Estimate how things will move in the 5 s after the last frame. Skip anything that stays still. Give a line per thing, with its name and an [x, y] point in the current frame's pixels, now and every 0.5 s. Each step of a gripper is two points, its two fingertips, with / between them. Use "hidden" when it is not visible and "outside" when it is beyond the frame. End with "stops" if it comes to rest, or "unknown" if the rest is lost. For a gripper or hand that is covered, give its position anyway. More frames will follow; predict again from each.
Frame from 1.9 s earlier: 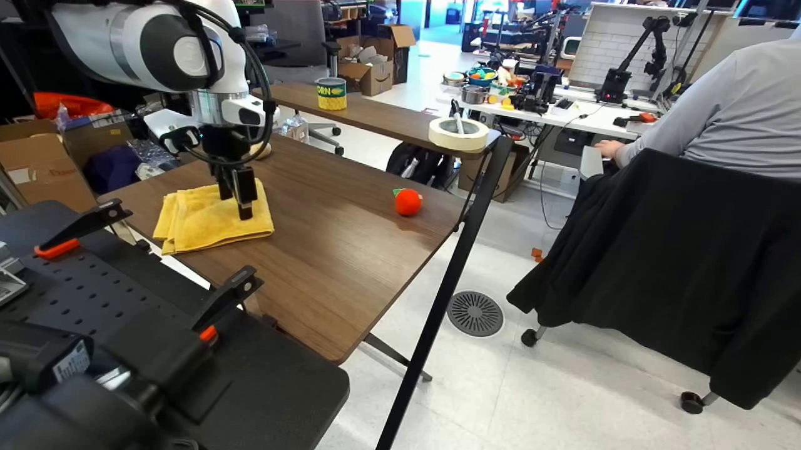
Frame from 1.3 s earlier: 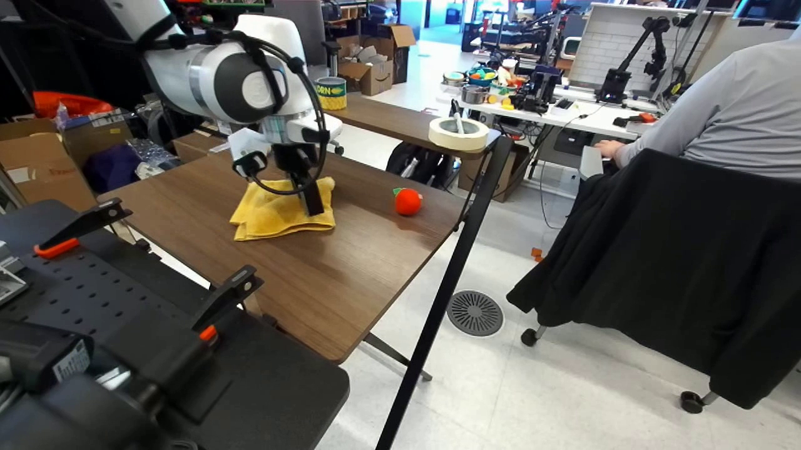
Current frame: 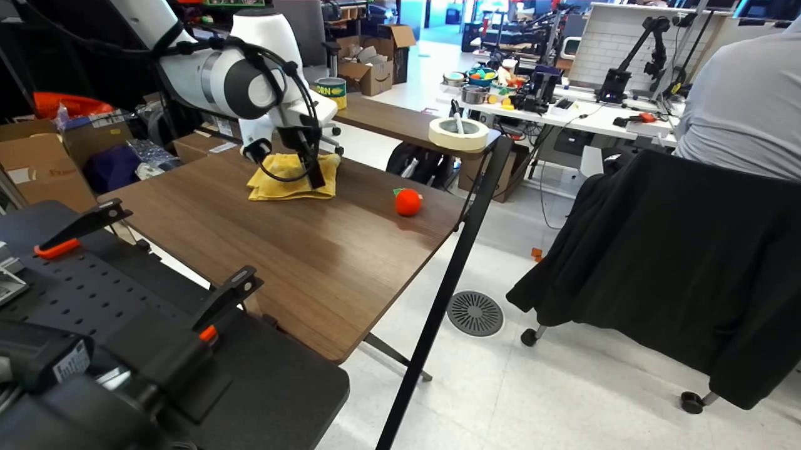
yellow towel: [294, 177] [322, 199] [301, 211] [285, 212] [225, 203] [223, 203] [256, 209] [303, 232] [333, 256] [363, 279] [367, 284]
gripper: [319, 193]/[310, 172] [353, 220]/[344, 199] [325, 231]/[314, 212] [320, 228]/[306, 211] [263, 212]/[243, 198] [217, 207]/[193, 196] [290, 221]/[272, 208] [358, 253]/[347, 233] [380, 267]/[372, 244] [399, 284]/[382, 265] [401, 292]/[381, 267]

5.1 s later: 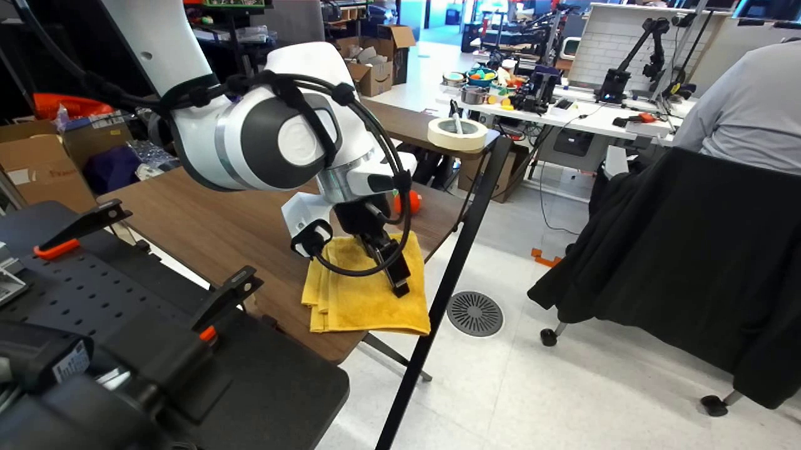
yellow towel: [367, 284] [323, 272] [247, 240] [300, 208] [280, 197] [290, 187] [349, 192] [354, 211] [295, 210] [216, 205] [266, 212]
red toy tomato: [408, 202] [408, 202] [408, 202] [408, 202] [408, 202] [408, 202] [417, 205] [442, 211] stops
gripper: [401, 292]/[379, 267] [365, 277]/[337, 253] [277, 255]/[256, 232] [329, 228]/[320, 202] [307, 216]/[299, 192] [308, 204]/[302, 180] [374, 205]/[373, 179] [390, 237]/[383, 213] [324, 223]/[309, 204] [247, 215]/[229, 200] [293, 221]/[282, 205]

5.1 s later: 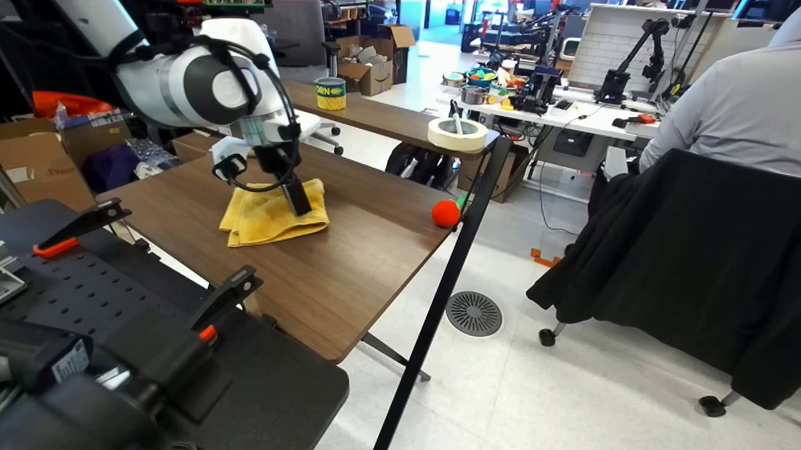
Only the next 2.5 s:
yellow towel: [274, 212] [344, 236] [307, 218] [271, 206] [241, 200] [225, 196]
gripper: [305, 225]/[294, 208] [377, 255]/[371, 234] [348, 233]/[338, 215] [273, 209]/[259, 194] [221, 200]/[206, 187] [305, 217]/[297, 199]

